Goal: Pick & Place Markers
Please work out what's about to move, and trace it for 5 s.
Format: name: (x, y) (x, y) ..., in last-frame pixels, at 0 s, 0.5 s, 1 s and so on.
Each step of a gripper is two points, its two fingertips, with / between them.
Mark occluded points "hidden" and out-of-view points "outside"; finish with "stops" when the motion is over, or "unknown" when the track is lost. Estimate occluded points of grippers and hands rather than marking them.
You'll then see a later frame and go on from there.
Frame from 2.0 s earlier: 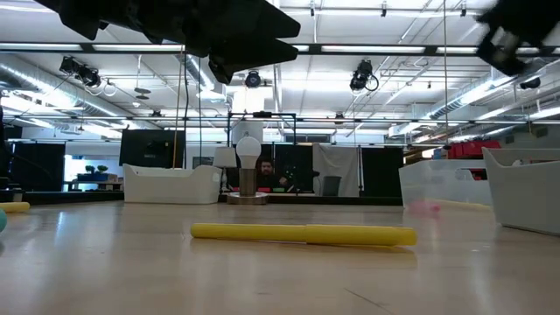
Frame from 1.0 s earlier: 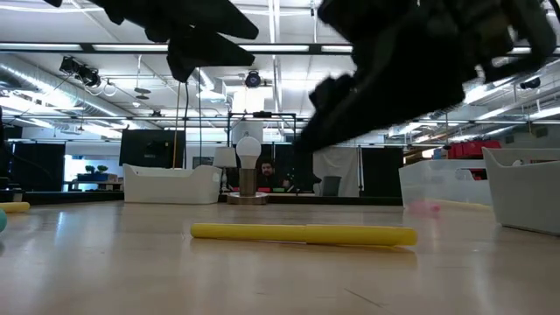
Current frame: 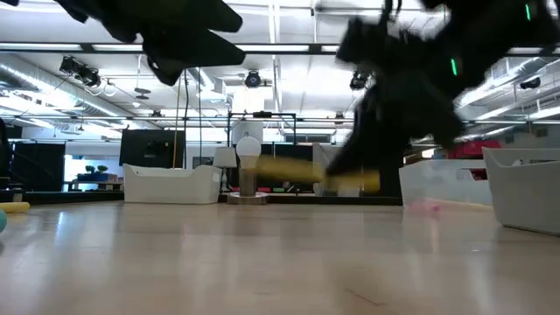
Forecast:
yellow marker: (311, 174) (393, 174) (460, 180) (462, 207) stops
teal marker: (3, 220) (3, 220) (3, 220) (3, 220) (3, 220) (3, 220) (3, 220) (17, 220) (55, 211) (117, 172) (165, 128)
robot's left gripper: (244, 57)/(240, 26) (267, 83)/(272, 65) (266, 82)/(271, 64) (266, 82)/(271, 64) (242, 64)/(243, 44) (75, 93)/(80, 63) outside outside (91, 225)/(98, 223) (152, 156)/(155, 156) (185, 133)/(187, 134)
robot's right gripper: (324, 184)/(324, 182) (440, 113)/(441, 113) (452, 175)/(454, 175) (439, 175)/(447, 176) (412, 116)/(419, 122) outside/(371, 10) (360, 42)/(356, 53) (359, 40)/(355, 51) (359, 41)/(355, 52) (359, 43)/(355, 54) (350, 51)/(349, 62)

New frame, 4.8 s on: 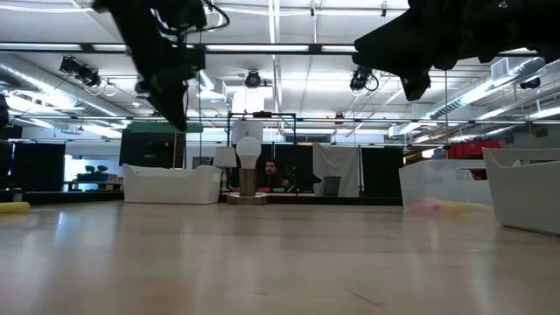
yellow marker: (14, 207) (14, 207) (14, 207) (14, 207) (14, 207) (14, 207) (18, 208) (67, 177) (172, 100) (238, 55) (285, 51)
robot's left gripper: (179, 129)/(181, 129) (178, 164)/(178, 166) (182, 181)/(181, 184) (190, 148)/(190, 153) (193, 105)/(194, 103) (68, 153)/(72, 154) outside/(8, 208) (57, 203)/(59, 203) (197, 106)/(198, 103) outside outside
robot's right gripper: (355, 47)/(353, 57) (348, 55)/(348, 66) (345, 60)/(345, 70) (345, 61)/(345, 71) (346, 67)/(346, 77) (347, 72)/(347, 81) (348, 78)/(348, 86) (348, 77)/(348, 86) (343, 102)/(344, 110) (257, 37)/(260, 59) (237, 27)/(240, 38)

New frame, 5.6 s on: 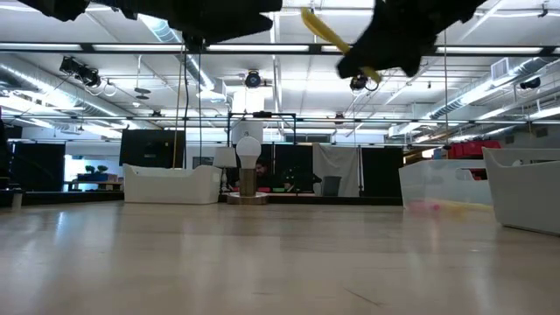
yellow marker: (341, 45) (434, 135) (468, 172) (463, 176) (460, 188) (456, 199) (455, 204) stops
robot's left gripper: (272, 23)/(281, 4) (270, 41)/(278, 26) (271, 47)/(279, 33) (270, 49)/(279, 35) (270, 49)/(279, 35) outside (77, 86)/(69, 73) outside outside outside outside
robot's right gripper: (334, 70)/(335, 72) (454, 153)/(456, 153) (468, 184)/(471, 184) (463, 186)/(466, 186) (438, 162)/(448, 164) (364, 26)/(362, 46) outside outside/(348, 20) outside/(348, 21) outside/(348, 20) (358, 1)/(343, 27)

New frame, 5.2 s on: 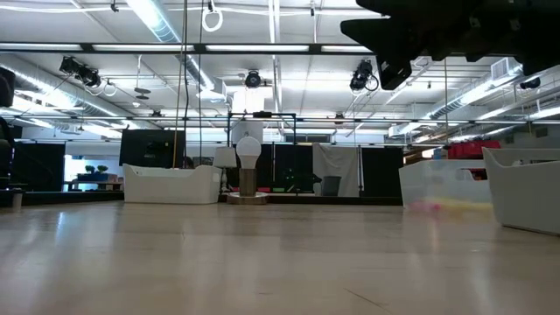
yellow marker: hidden (35, 209) (126, 172) (248, 60) hidden hidden (365, 52) (431, 133) (453, 173) (457, 192) (457, 202)
robot's left gripper: outside outside (122, 180)/(126, 177) outside outside outside (310, 3)/outside (310, 29)/outside stops
robot's right gripper: (357, 2)/(343, 28) (357, 2)/(343, 28) (351, 36)/(340, 55) (350, 41)/(340, 60) outside outside (360, 43)/(361, 45) (443, 151)/(445, 151) (459, 187)/(461, 187) (465, 207)/(468, 207) (455, 198)/(465, 199)

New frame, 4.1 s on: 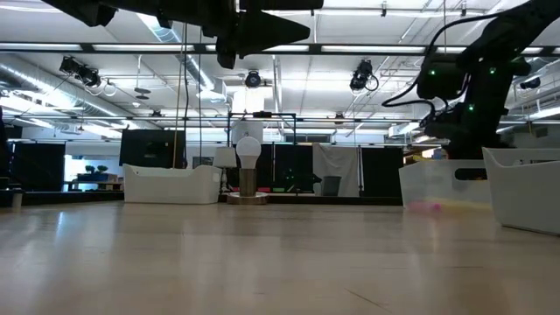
yellow marker: (455, 179) (458, 195) (457, 204) stops
robot's left gripper: (309, 30)/(321, 1) (309, 30)/(321, 1) (309, 31)/(322, 1) (309, 31)/(322, 1) (309, 31)/(322, 1) (310, 35)/(323, 6) (309, 38)/(322, 10) (272, 21)/outside (199, 42)/(198, 19) (165, 54)/(164, 54) (150, 66)/(150, 66)
robot's right gripper: (456, 189)/(458, 189) (466, 209)/(469, 209) (450, 189)/(461, 190) (395, 131)/(400, 138) (434, 33)/(425, 49) (471, 27)/(456, 42) (459, 71)/(453, 78) (452, 76)/(452, 76) stops

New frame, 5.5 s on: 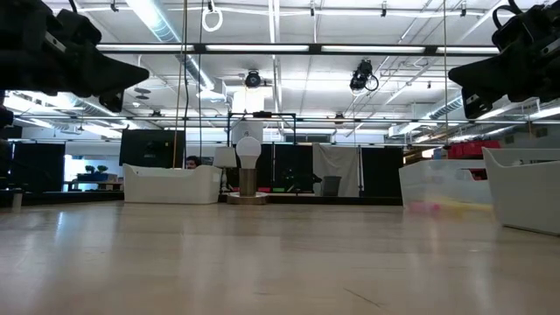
robot's left gripper: (148, 75)/(148, 75) (134, 65)/(134, 65) (139, 73)/(138, 72) (140, 69)/(139, 68) (140, 69)/(139, 67) (140, 69)/(139, 68) (140, 69)/(139, 68) (140, 69)/(139, 68) (141, 75)/(139, 74) (145, 81)/(144, 80) (136, 70)/(135, 69)

